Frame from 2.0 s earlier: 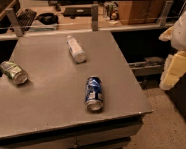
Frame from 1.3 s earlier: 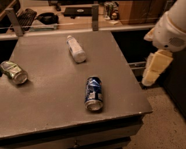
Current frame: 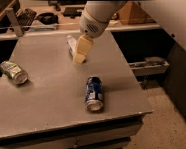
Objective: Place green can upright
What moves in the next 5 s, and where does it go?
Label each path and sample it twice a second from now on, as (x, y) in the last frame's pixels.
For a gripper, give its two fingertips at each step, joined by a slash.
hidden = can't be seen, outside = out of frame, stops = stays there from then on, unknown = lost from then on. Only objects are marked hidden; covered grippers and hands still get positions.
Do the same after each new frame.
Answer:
green can: (14, 72) (14, 72) (14, 72) (14, 72) (14, 72) (14, 72) (14, 72) (16, 71) (19, 66) (24, 61) (31, 56)
robot gripper: (76, 65)/(85, 30) (48, 64)/(61, 32) (15, 71)/(31, 39) (4, 74)/(29, 47) (0, 76)/(28, 53) (0, 77)/(29, 55) (0, 79)/(33, 55) (3, 77)/(30, 57) (12, 70)/(27, 59) (15, 64)/(29, 53) (21, 57)/(34, 47)

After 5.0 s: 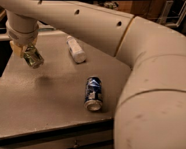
green can: (31, 56) (31, 57) (30, 52) (33, 50) (52, 45) (74, 41) (89, 39) (95, 41) (97, 45) (98, 49) (98, 52)
robot gripper: (21, 57)/(34, 47) (18, 58)/(30, 47) (17, 51)/(27, 40) (19, 50)/(30, 39) (40, 43)/(49, 32) (64, 39)/(70, 27) (81, 38)/(86, 26) (88, 41)/(92, 26) (91, 45)/(94, 30) (93, 49)/(96, 35) (94, 53)/(96, 38)

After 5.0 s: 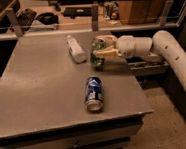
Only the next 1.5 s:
green can: (98, 52) (101, 57) (102, 58) (101, 58)
robot gripper: (94, 53)/(96, 38) (98, 63)/(96, 40) (107, 63)/(106, 33) (119, 57)/(120, 22)

